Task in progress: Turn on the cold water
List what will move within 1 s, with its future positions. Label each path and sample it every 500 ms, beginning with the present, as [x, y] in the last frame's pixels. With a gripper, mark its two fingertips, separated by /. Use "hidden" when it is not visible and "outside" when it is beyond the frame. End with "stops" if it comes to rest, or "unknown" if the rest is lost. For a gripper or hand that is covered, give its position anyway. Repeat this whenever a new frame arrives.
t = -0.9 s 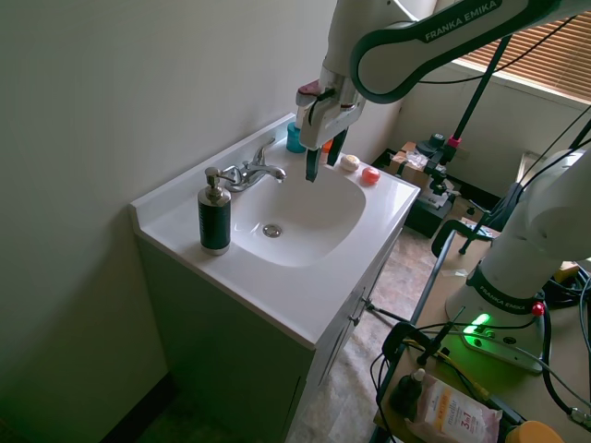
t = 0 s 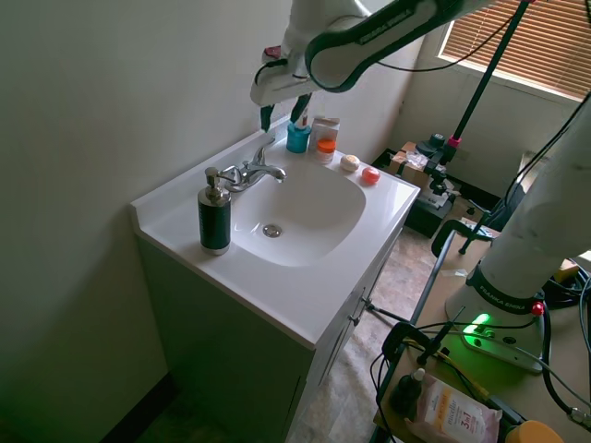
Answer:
gripper: [307, 113]/[281, 119] [298, 117]/[274, 124] [305, 131]/[281, 139]

